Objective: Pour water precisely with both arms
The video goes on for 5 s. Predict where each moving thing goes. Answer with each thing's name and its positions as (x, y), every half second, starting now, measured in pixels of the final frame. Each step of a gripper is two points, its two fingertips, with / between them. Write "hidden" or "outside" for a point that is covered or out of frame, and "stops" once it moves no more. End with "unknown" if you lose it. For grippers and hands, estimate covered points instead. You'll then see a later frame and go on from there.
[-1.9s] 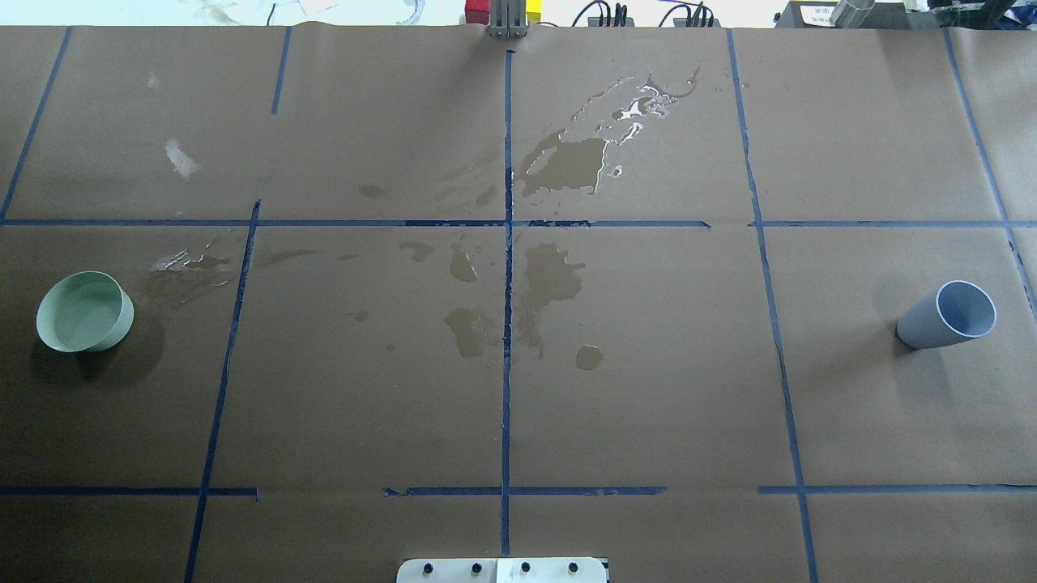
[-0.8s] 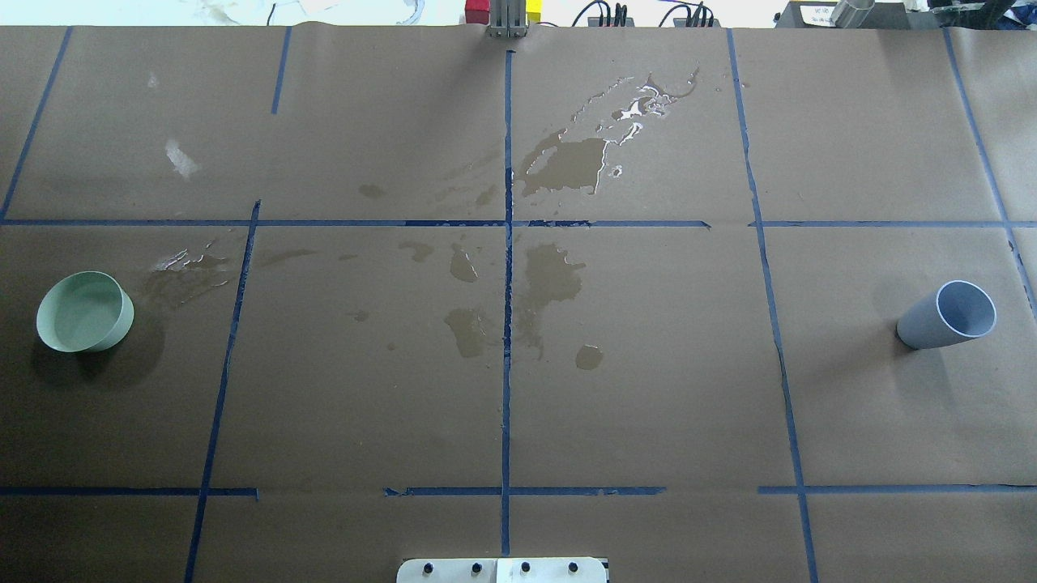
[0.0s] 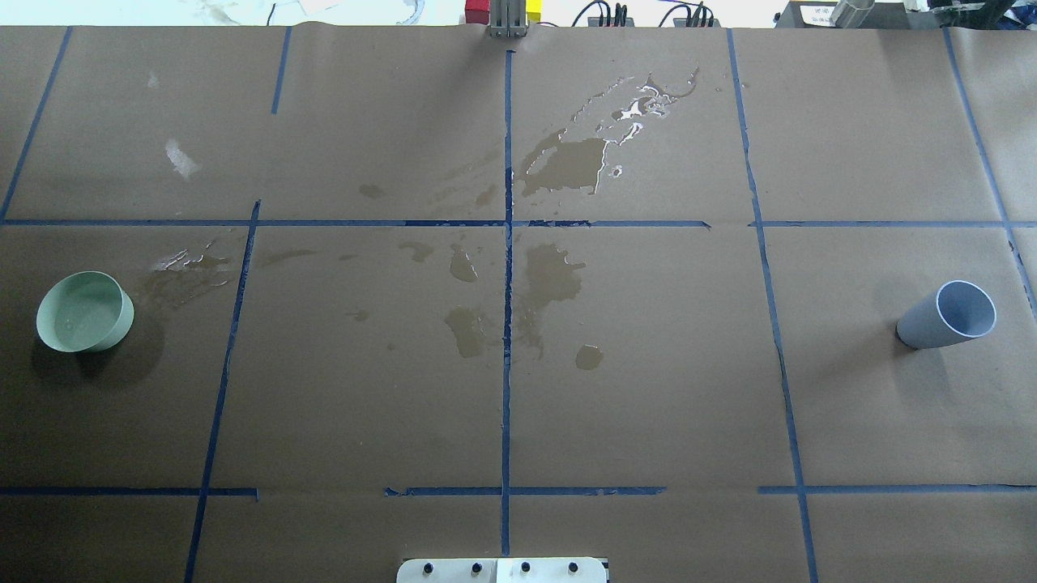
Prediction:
light green bowl: (84, 313) (84, 313) (84, 313) (84, 313) (84, 313) (84, 313) (83, 313) (82, 317) (144, 309) (254, 285) (398, 306)
robot's left gripper: outside outside outside outside/(9, 311) outside/(52, 323) (6, 321)/(61, 321) (31, 327)/(54, 327) (43, 331)/(57, 331) (81, 308)/(83, 308) (214, 289)/(215, 289) (367, 317)/(369, 316)

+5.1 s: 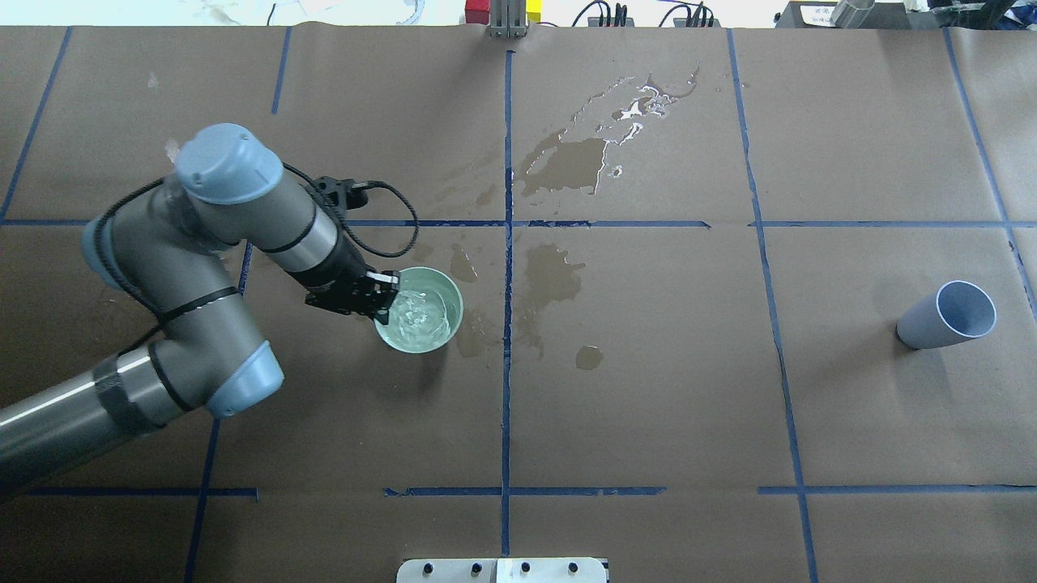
light green bowl: (418, 309) (497, 305) (516, 301) stops
robot's left gripper: (382, 318)/(383, 318) (458, 314)/(460, 313) (478, 311)/(480, 311) (469, 309)/(475, 309) (446, 301)/(486, 296) (419, 282)/(478, 273) (360, 275)/(421, 265) (318, 281)/(379, 270) (306, 276)/(367, 264) stops
robot's right gripper: outside outside outside outside outside outside (1022, 335)/outside (988, 342)/outside (922, 348)/(983, 347) (930, 339)/(994, 337) (935, 333)/(998, 333)

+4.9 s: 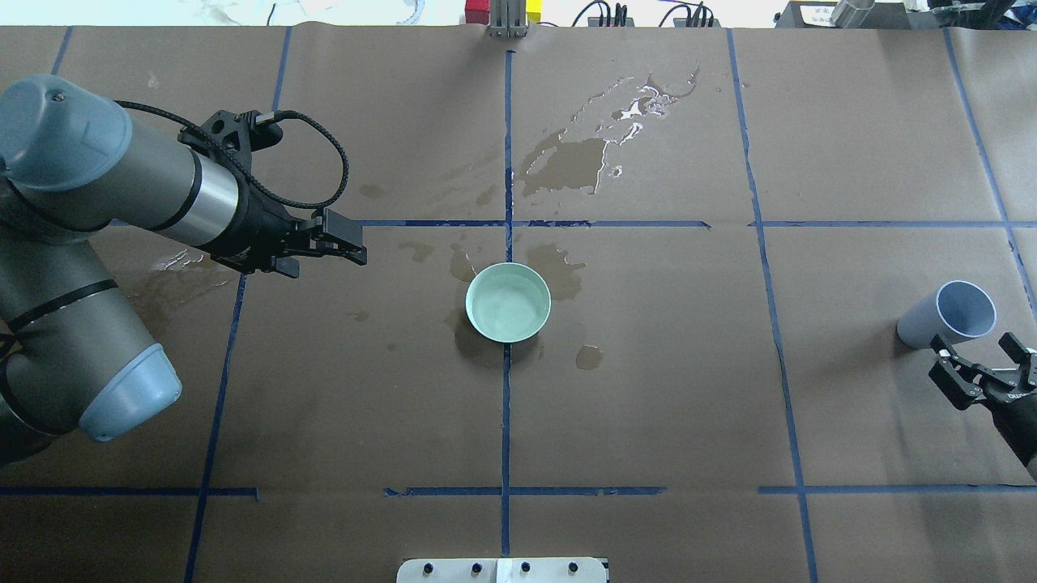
robot's right gripper: (935, 334)/(999, 334) (933, 328)/(996, 329) (925, 327)/(987, 327) (921, 329)/(982, 329) (912, 333)/(973, 330) (915, 331)/(977, 328) (914, 320)/(976, 319) (903, 312)/(965, 311) (912, 303)/(975, 303) (910, 294)/(973, 294) (909, 289)/(962, 289)

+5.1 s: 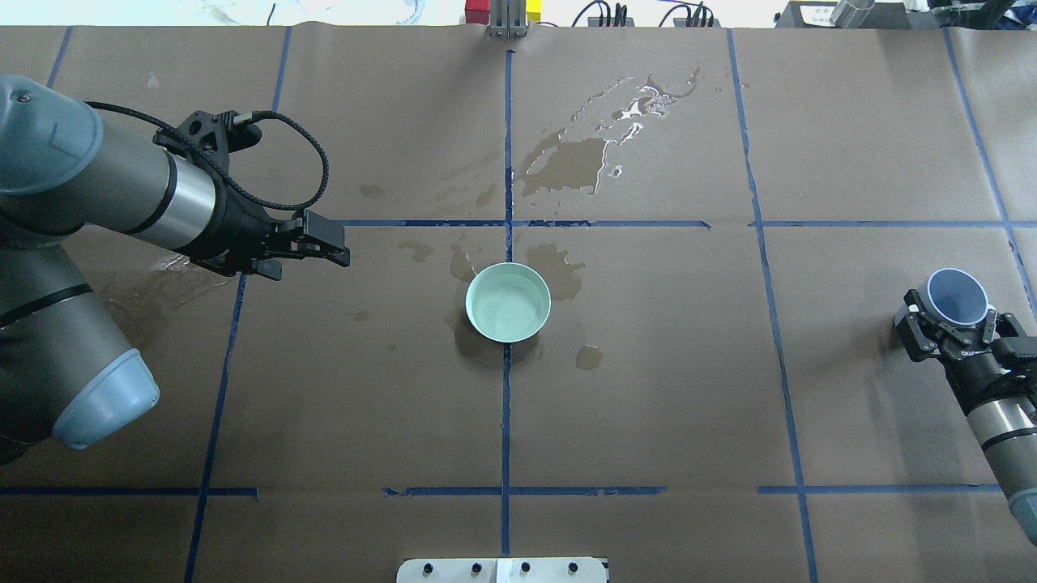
tall blue cup: (945, 306) (889, 291) (833, 276) (771, 265) (693, 261) (632, 260) (614, 264) (600, 261) stops
robot's right gripper: (909, 289)/(962, 289) (903, 286)/(955, 282) (834, 272)/(888, 261) (723, 244)/(777, 231) (637, 233)/(692, 220) (594, 246)/(649, 231) (576, 250)/(631, 233) (572, 251)/(622, 225) (565, 253)/(610, 225) (560, 259)/(597, 226) (563, 263)/(590, 227)

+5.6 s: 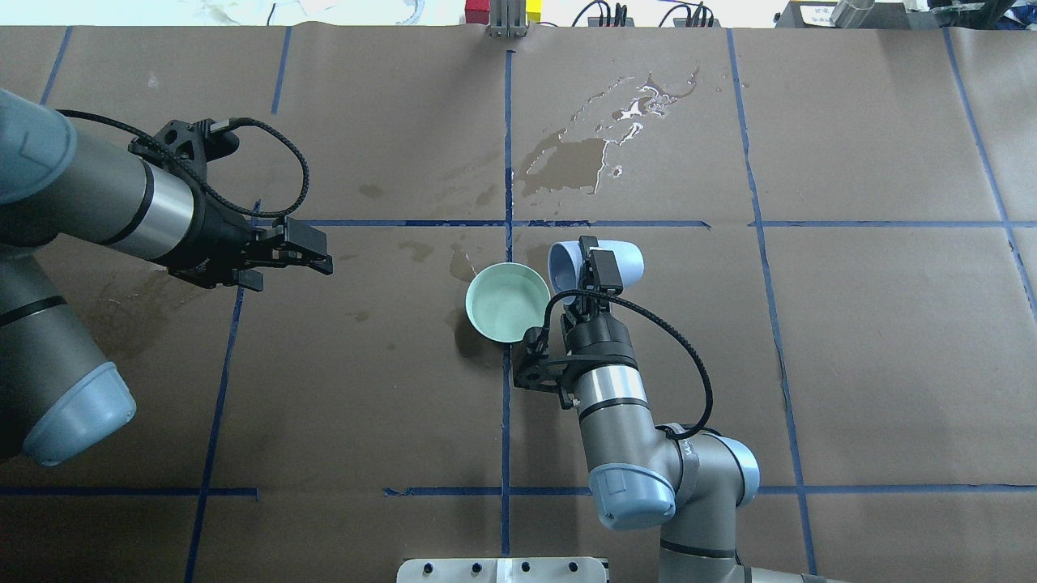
tall blue cup: (595, 266) (587, 267) (581, 266) (581, 263) (580, 259) (577, 260) (573, 260) (569, 261) (619, 267) (697, 274) (804, 278)
robot's right gripper: (567, 267)/(584, 230) (563, 271)/(574, 233) (558, 267)/(563, 230) (563, 264)/(559, 228) (563, 261)/(552, 226) (557, 262)/(546, 227) (542, 259)/(551, 222) (539, 253)/(573, 221) (577, 258)/(632, 235) (660, 264)/(720, 250) (765, 262)/(827, 257)

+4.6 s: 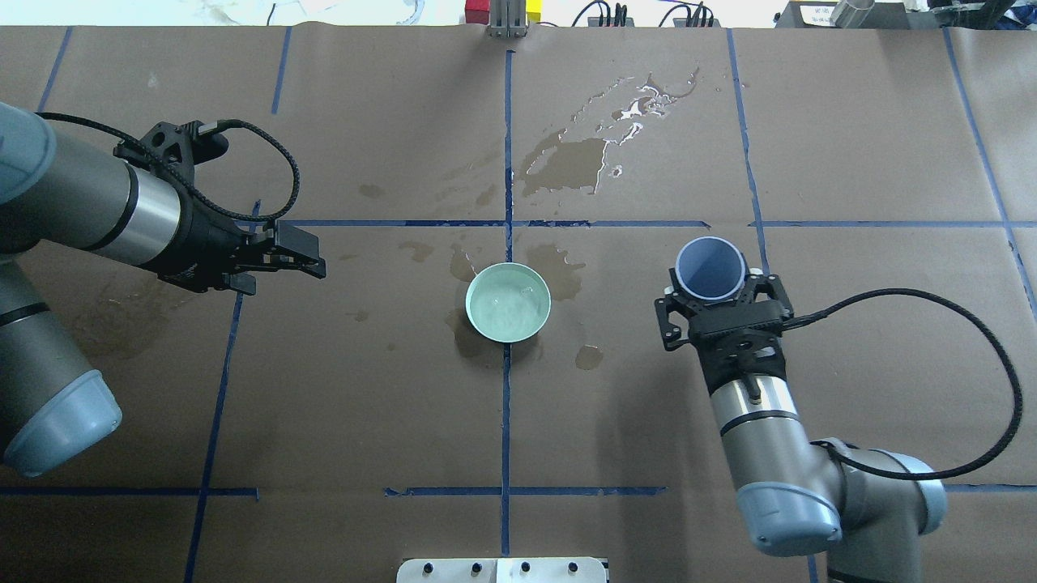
tall blue cup: (708, 275) (817, 279) (905, 291) (947, 282) (954, 280) (948, 281) stops
robot's right gripper: (673, 264)/(734, 251) (778, 264)/(839, 259) (867, 275)/(923, 273) (921, 263)/(975, 264) (919, 262)/(973, 264) (913, 263)/(965, 265) (912, 264)/(965, 267) (924, 271)/(982, 274) (926, 267)/(983, 269) (935, 247)/(993, 248) (957, 221)/(1015, 223)

